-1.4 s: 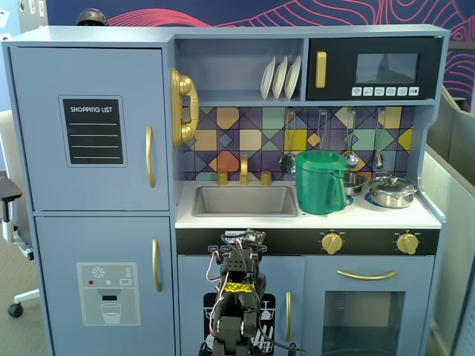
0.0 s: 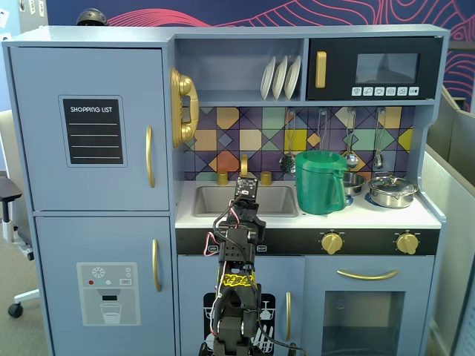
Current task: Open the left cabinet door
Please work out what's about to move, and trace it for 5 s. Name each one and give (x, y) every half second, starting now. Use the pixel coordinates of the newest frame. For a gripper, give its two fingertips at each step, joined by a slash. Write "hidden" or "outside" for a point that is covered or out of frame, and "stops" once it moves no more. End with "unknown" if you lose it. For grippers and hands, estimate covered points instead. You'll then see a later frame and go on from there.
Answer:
gripper: (254, 223)/(248, 222) (237, 189)/(230, 189) (207, 171)/(200, 173) (173, 162)/(164, 167) (159, 160)/(149, 167) (159, 159)/(149, 164) (159, 170)/(150, 174) (155, 166)/(146, 170) (141, 164)/(133, 168) (131, 175)/(124, 181) (137, 174)/(130, 180)

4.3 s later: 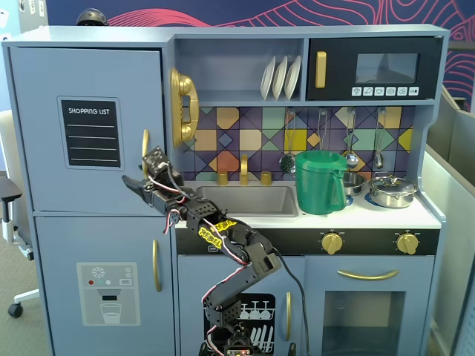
blue cabinet door with shopping list: (93, 131) (89, 134) (89, 134) (89, 134) (89, 134) (84, 137) (76, 142) (68, 144) (61, 146) stops
gripper: (135, 170)/(127, 175) (131, 178)/(124, 185) (152, 171)/(144, 177) (183, 166)/(175, 170) (194, 176)/(187, 179) (166, 172)/(160, 176) (133, 175)/(127, 180) (106, 186)/(100, 192) (116, 182)/(110, 188) (186, 181)/(179, 184) (242, 229)/(236, 230)

